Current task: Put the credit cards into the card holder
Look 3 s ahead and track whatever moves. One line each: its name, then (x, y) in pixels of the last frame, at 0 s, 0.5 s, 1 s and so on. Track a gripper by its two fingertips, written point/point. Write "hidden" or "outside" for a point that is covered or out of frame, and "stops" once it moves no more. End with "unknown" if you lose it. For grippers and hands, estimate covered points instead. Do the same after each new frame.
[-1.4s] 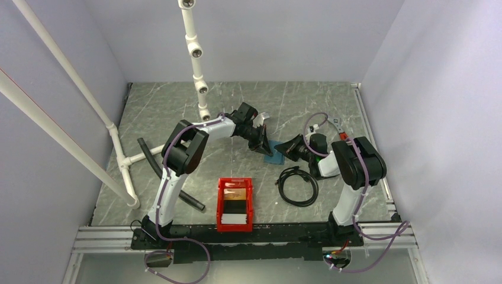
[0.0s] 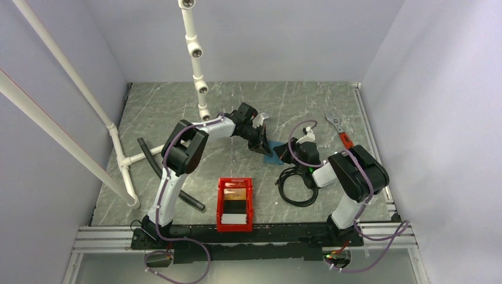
blue card holder: (275, 153) (276, 153) (277, 154) (281, 152) (300, 147) (318, 142) (326, 140)
robot's left gripper: (272, 155)/(272, 155) (270, 156)/(271, 156) (255, 148)/(265, 146) (241, 155)/(253, 155) (235, 161)/(247, 162) (231, 160)/(243, 161) (212, 107)/(229, 117)
robot's right gripper: (274, 150)/(274, 150) (271, 150)/(272, 150) (273, 138)/(293, 142) (268, 155)/(288, 161) (308, 143)/(319, 148) (316, 132)/(338, 139) (353, 103)/(382, 109)

